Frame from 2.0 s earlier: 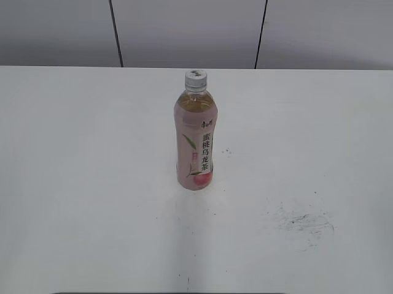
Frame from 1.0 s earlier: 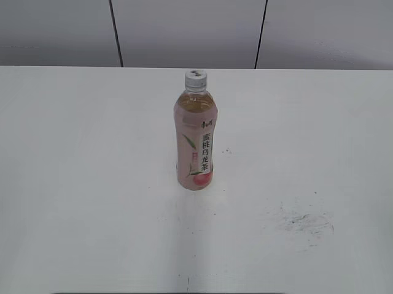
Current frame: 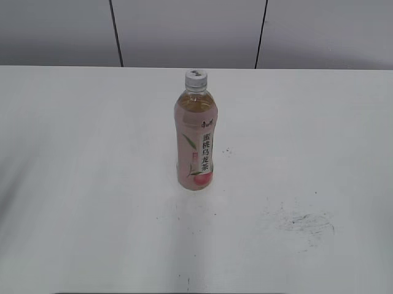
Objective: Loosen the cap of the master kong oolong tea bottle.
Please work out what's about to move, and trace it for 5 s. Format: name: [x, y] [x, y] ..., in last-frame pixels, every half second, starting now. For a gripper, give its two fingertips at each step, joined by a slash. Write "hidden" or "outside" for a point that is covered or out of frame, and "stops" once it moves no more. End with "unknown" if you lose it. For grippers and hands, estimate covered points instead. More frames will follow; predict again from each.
pink oolong tea bottle: [195, 136] [195, 136] [195, 136] [195, 136] [195, 136] [201, 137] [215, 138] [232, 151] [237, 157] stops
white bottle cap: [196, 78] [196, 78] [196, 78] [196, 78] [196, 78] [202, 78] [219, 78] [239, 93] [244, 99] stops
robot's left gripper: outside [51, 95]/[74, 103] [128, 137]/[150, 157] [164, 135]/[182, 154] [190, 125]/[208, 143] [197, 123]/[211, 136] [209, 125]/[223, 140] [238, 143]/[251, 160] stops
robot's right gripper: outside outside outside outside outside outside outside outside outside [287, 87]/[319, 88] [225, 71]/[258, 68]

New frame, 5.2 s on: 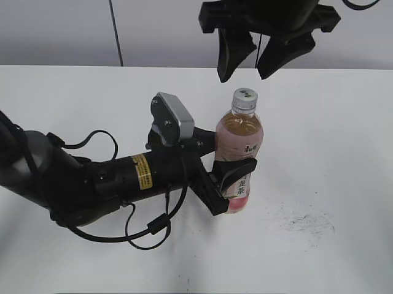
robot's right gripper: [225, 77]/[258, 74] [229, 103]/[255, 100] [241, 109]/[245, 95] [247, 111]/[238, 93] [219, 76]/[244, 54] [218, 88]/[254, 85] [232, 101]/[255, 97] [244, 106]/[245, 91] [250, 108]/[241, 89] [219, 73]/[249, 56] [217, 91]/[256, 87]

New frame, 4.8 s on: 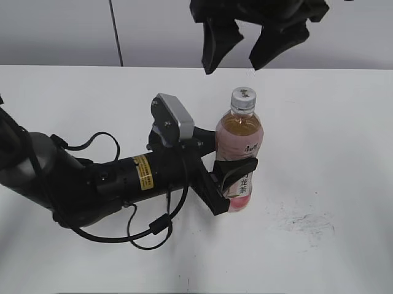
robot's right gripper: [212, 68]/[251, 64] [222, 100]/[256, 95] [238, 101]/[249, 91] [247, 104]/[240, 88] [226, 72]/[247, 48] [216, 82]/[254, 77] [235, 103]/[252, 98] [249, 108]/[243, 92] [248, 114]/[242, 83] [208, 42]/[249, 39] [220, 98]/[259, 94]

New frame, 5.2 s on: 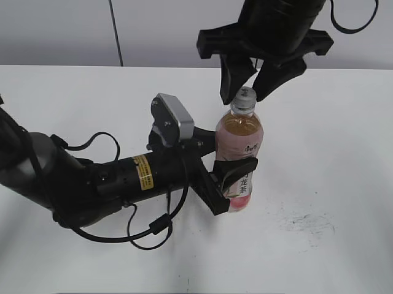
robot's right gripper: [228, 98]/[252, 96] [240, 104]/[242, 90] [245, 105]/[239, 89] [246, 111]/[237, 84] [212, 44]/[249, 34] [216, 82]/[257, 80] [234, 107]/[253, 104] [247, 112]/[243, 96] [248, 112]/[240, 94] [241, 101]/[235, 85] [255, 66]/[266, 55]

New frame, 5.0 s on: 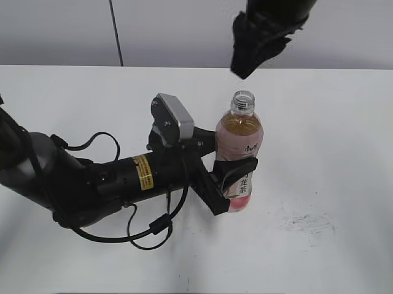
white bottle cap: hidden [362, 149] [328, 199] [323, 204] stops
robot's left gripper: [239, 143]/[253, 160] [239, 143]/[253, 160] [239, 143]/[253, 160] [239, 142]/[254, 161] [232, 142]/[249, 163] [195, 141]/[211, 162] [107, 94]/[132, 99] [19, 98]/[48, 94] outside outside outside
robot's right gripper: [245, 71]/[253, 59] [351, 155]/[369, 151] [321, 209]/[336, 206] [310, 215]/[340, 206] [312, 211]/[343, 202] [314, 203]/[345, 195] [308, 204]/[340, 198] [329, 184]/[365, 177] outside outside outside

